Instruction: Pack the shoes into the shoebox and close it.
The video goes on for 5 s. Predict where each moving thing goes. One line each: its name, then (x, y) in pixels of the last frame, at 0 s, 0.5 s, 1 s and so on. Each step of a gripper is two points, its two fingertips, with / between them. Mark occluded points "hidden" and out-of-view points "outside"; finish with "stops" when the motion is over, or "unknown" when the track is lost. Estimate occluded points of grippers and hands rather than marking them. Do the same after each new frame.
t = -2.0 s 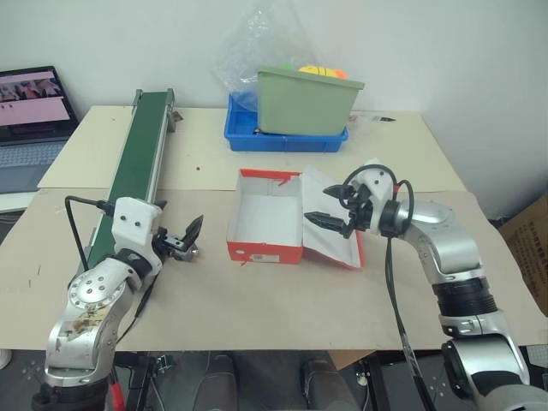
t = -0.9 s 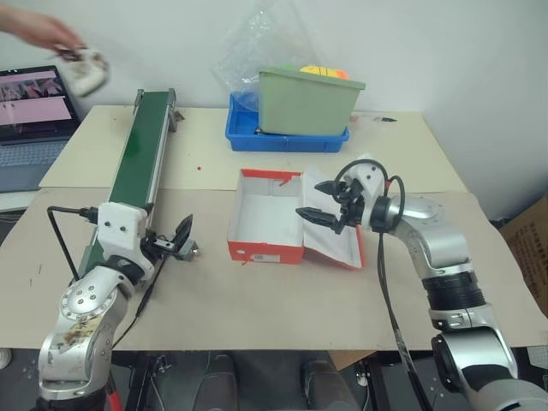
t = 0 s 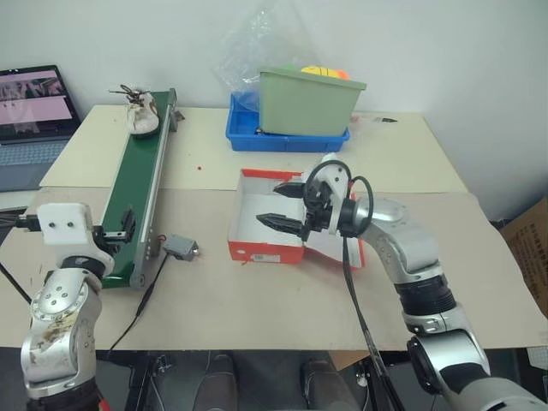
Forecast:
white and brown sneaker: (143, 115) (134, 134) (128, 161) (116, 193) (131, 192) (230, 154) (271, 140) (274, 128) (289, 131) (287, 132) (295, 128)
left gripper: (86, 208)/(130, 206) (63, 197)/(109, 195) (82, 198)/(122, 198) (91, 197)/(126, 196) (106, 196)/(127, 198) (206, 167)/(221, 170) (246, 156)/(262, 158) (243, 147)/(260, 148) (259, 147)/(277, 149) (258, 147)/(276, 149) (212, 111)/(236, 116)
right gripper: (256, 217)/(273, 189) (253, 214)/(271, 187) (248, 205)/(267, 178) (249, 204)/(269, 177) (253, 204)/(272, 178) (280, 141)/(286, 143) (292, 127)/(297, 142) (301, 133)/(307, 152) (287, 139)/(296, 155) (289, 143)/(297, 154) (300, 138)/(306, 143)

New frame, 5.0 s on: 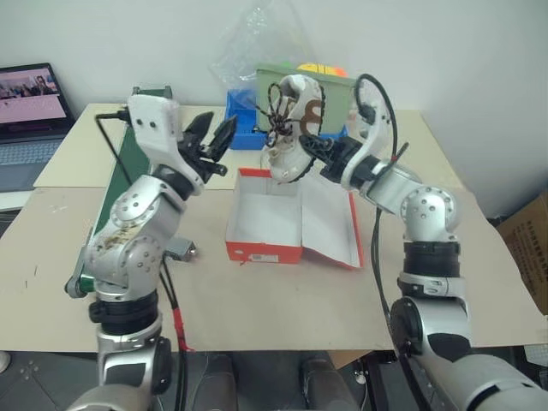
white and brown sneaker: (295, 128) (282, 183) (305, 205) (296, 205) (289, 206) (298, 222) (301, 229) stops
red shoebox with hinged lid: (291, 217) (293, 217) (307, 210) (301, 212) (296, 223) (306, 229) stops
left gripper: (212, 111)/(236, 116) (173, 131)/(197, 134) (179, 133)/(202, 136) (185, 133)/(208, 137) (195, 134)/(218, 139) (204, 129)/(225, 135) (206, 127)/(229, 132) (147, 150)/(172, 151) (33, 208)/(79, 202) (41, 208)/(89, 201) (49, 207)/(99, 199)
right gripper: (300, 138)/(306, 143) (285, 185)/(289, 171) (296, 208)/(296, 190) (286, 212)/(286, 193) (283, 209)/(284, 193) (293, 225)/(292, 208) (289, 197)/(295, 188) (277, 162)/(304, 142) (259, 171)/(277, 145) (260, 179)/(278, 153) (261, 187)/(279, 162)

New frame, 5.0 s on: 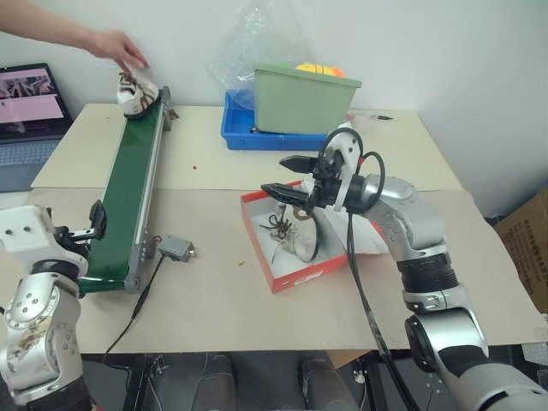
white and brown sneaker: (138, 96) (132, 119) (127, 140) (119, 168) (112, 191) (147, 173) (222, 136) (247, 164) (254, 161) (254, 156) (255, 155)
left gripper: (49, 207)/(99, 199) (48, 208)/(98, 201) (46, 211)/(96, 205) (62, 215)/(107, 211) (82, 212)/(115, 209) (123, 191)/(147, 187) (196, 158)/(219, 157) (224, 181)/(244, 182) (231, 179)/(252, 180) (230, 174)/(251, 175) (229, 174)/(251, 175)
right gripper: (261, 187)/(279, 162) (258, 188)/(276, 163) (253, 189)/(273, 165) (253, 192)/(272, 167) (258, 195)/(278, 169) (263, 182)/(280, 165) (269, 160)/(280, 161) (268, 156)/(275, 161) (263, 137)/(272, 149) (260, 138)/(268, 150) (253, 148)/(261, 157)

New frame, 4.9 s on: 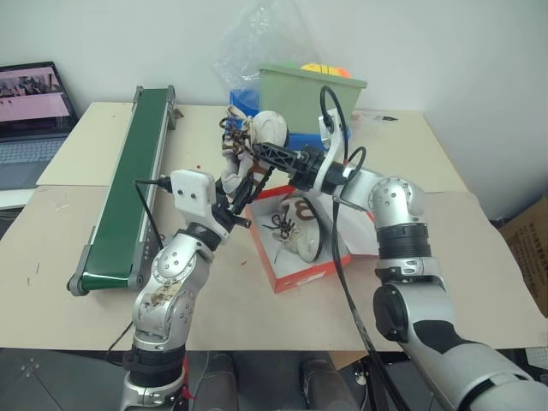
white and brown sneaker: (255, 156) (253, 152) (269, 177) (285, 203) (298, 223) (301, 238) (296, 250) (289, 257) (282, 252) (286, 248) (289, 245)
left gripper: (230, 174)/(251, 175) (229, 175)/(249, 176) (201, 169)/(231, 172) (173, 163)/(212, 168) (152, 157)/(198, 164) (155, 160)/(201, 166) (155, 160)/(201, 166) (156, 158)/(201, 165) (157, 155)/(202, 162) (160, 154)/(205, 160) (164, 152)/(209, 158)
right gripper: (253, 148)/(261, 158) (255, 146)/(262, 155) (270, 170)/(276, 174) (285, 193)/(291, 194) (296, 212)/(301, 209) (301, 226)/(306, 220) (291, 239)/(298, 232) (280, 246)/(288, 239) (275, 243)/(279, 229) (282, 233)/(290, 221) (289, 223)/(300, 212)

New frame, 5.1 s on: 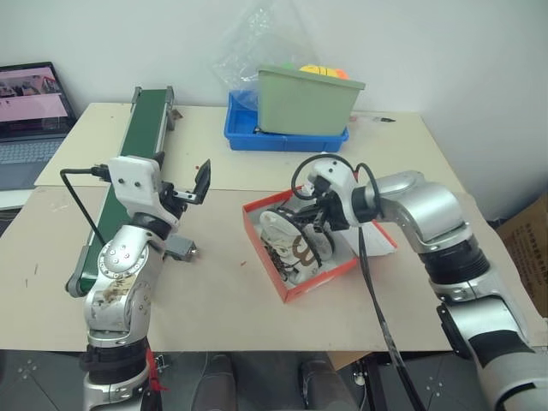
red shoebox with hinged lid: (312, 236) (313, 236) (317, 236) (319, 237) (314, 236) (310, 235) (309, 235) (299, 229) (298, 238) stops
left gripper: (164, 152)/(209, 158) (162, 150)/(208, 158) (161, 149)/(206, 157) (182, 146)/(224, 158) (216, 150)/(250, 172) (230, 161)/(259, 189) (226, 166)/(255, 196) (209, 177)/(239, 205) (206, 175)/(237, 203) (205, 178)/(237, 204) (196, 185)/(229, 208)
right gripper: (292, 218)/(301, 211) (256, 228)/(265, 222) (280, 218)/(286, 212) (340, 222)/(346, 219) (379, 272)/(384, 272) (370, 282)/(375, 282) (354, 252)/(358, 249) (353, 206)/(358, 206) (301, 253)/(307, 250) (290, 240)/(295, 235) (297, 228)/(305, 211)

